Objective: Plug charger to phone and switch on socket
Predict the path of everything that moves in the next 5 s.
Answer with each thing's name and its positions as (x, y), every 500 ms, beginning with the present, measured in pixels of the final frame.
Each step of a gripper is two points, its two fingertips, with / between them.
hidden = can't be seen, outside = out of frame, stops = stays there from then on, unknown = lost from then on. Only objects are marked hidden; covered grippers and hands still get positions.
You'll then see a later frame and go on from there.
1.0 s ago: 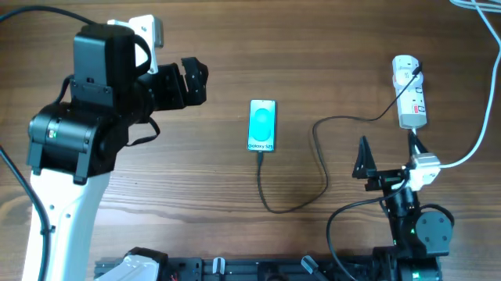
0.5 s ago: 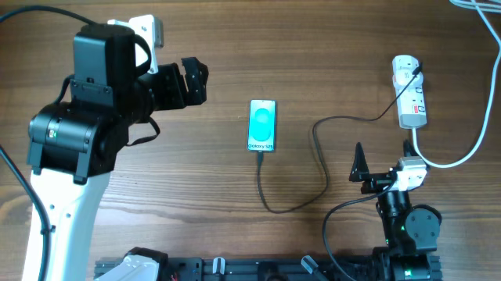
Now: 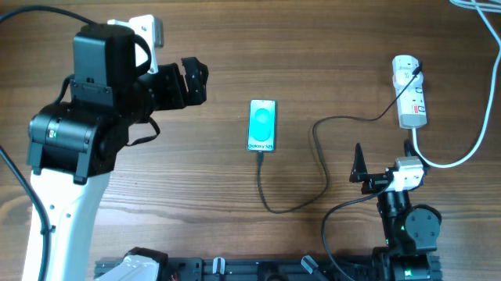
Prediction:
robot's left gripper: (158, 75)/(205, 71) (158, 75)/(205, 71) (152, 97)/(198, 92) (140, 130)/(184, 136) (152, 146)/(192, 156) (145, 144)/(186, 151) (139, 148)/(179, 150) (131, 149)/(173, 149) stops

